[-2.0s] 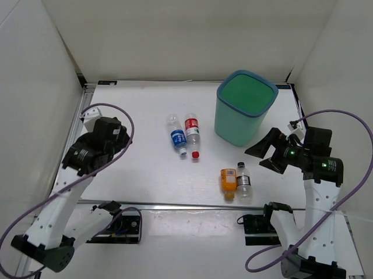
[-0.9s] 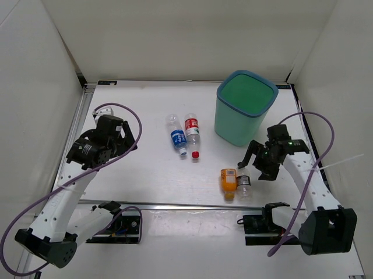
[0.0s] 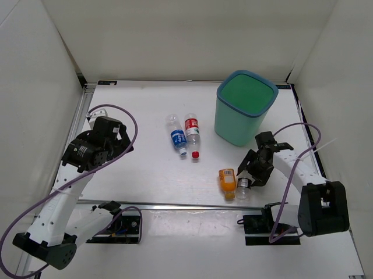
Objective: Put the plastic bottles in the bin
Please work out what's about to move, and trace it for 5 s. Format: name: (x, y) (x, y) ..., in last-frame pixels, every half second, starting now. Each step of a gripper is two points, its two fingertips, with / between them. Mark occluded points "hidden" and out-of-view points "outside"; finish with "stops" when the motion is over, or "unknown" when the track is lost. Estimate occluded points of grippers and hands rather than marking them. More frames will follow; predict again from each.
clear bottle with black label: (244, 183) (245, 183) (255, 136) (255, 91) (253, 82) (242, 101) (249, 111) (252, 113) (249, 111) hidden hidden
orange bottle: (227, 183) (225, 183) (224, 182) (224, 181) (224, 181) (224, 181) (224, 181) (225, 181) (227, 180) (227, 180) (226, 146)
robot's left gripper: (105, 154)/(128, 145) (105, 153)/(127, 144) (105, 152)/(128, 143) (108, 151)/(130, 142) (111, 152)/(133, 144) (114, 148)/(136, 140) (121, 143)/(142, 136) (123, 143)/(145, 137) (119, 148)/(141, 143) stops
robot's right gripper: (238, 175)/(251, 185) (239, 176)/(251, 184) (247, 130)/(259, 139) (250, 76)/(263, 84) (249, 65)/(264, 73) (248, 71)/(269, 81) (231, 166)/(251, 175) (218, 181)/(238, 189) (219, 181)/(234, 187) (220, 184)/(234, 189) (215, 146)/(230, 154)

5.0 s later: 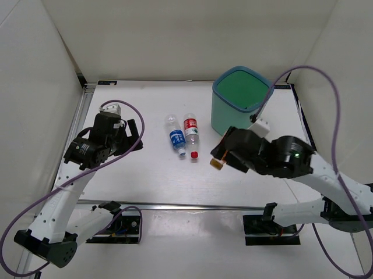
orange bottle: (226, 149) (239, 92) (239, 93) hidden hidden hidden hidden hidden hidden hidden hidden
clear bottle with blue label: (176, 135) (176, 135) (176, 135) (176, 135) (176, 135) (175, 135) (174, 129) (187, 80) (214, 63) (230, 80) hidden
robot's left gripper: (120, 148)/(141, 142) (121, 146)/(142, 140) (119, 146)/(140, 139) (118, 143)/(136, 130) (157, 121)/(173, 114) (164, 132)/(180, 126) (167, 133)/(177, 128) (157, 61)/(168, 54) (208, 58)/(215, 50) (224, 63)/(232, 54) (211, 66)/(221, 56)
robot's right gripper: (213, 152)/(229, 159) (234, 87)/(250, 94) (231, 75)/(252, 84) (243, 81)/(266, 91) (252, 109)/(275, 117) (263, 103)/(286, 110) (265, 106)/(288, 115) (261, 108)/(285, 116) (290, 108)/(315, 120) stops

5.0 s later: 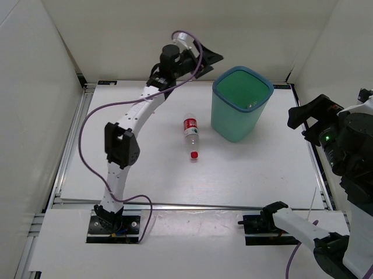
clear bottle with red label: (192, 135) (192, 135) (192, 135) (192, 135) (191, 135) (186, 131) (162, 59) (214, 60) (233, 65) (234, 76) (238, 77)
robot's left gripper: (211, 66)/(220, 56) (162, 92)/(176, 85) (170, 131)/(183, 124) (179, 128)/(191, 121) (187, 133)/(199, 127) (187, 132)/(195, 128) (151, 40)/(156, 33) (216, 44)/(218, 37) (231, 62)/(233, 54) (236, 69)/(241, 58) (236, 65)/(244, 58)
robot's right gripper: (291, 108)/(316, 122) (285, 110)/(310, 123) (283, 108)/(308, 120) (283, 108)/(307, 120) (283, 108)/(307, 120) (280, 107)/(304, 119) (278, 114)/(302, 126) (279, 113)/(302, 126) (281, 114)/(304, 127) (280, 117)/(302, 130) (281, 119)/(304, 133)

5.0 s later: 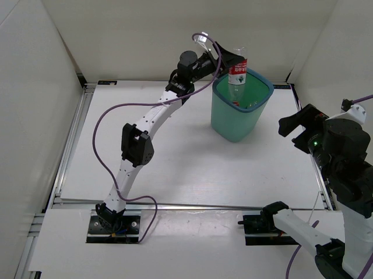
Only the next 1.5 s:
clear bottle with red label: (237, 76) (249, 96) (243, 112) (243, 112)
robot's left gripper: (236, 66)/(244, 58) (245, 76)/(256, 75) (225, 68)/(243, 73) (138, 105)/(162, 101)
robot's right gripper: (281, 119)/(304, 133) (282, 122)/(304, 136) (282, 123)/(305, 136) (254, 117)/(279, 121)

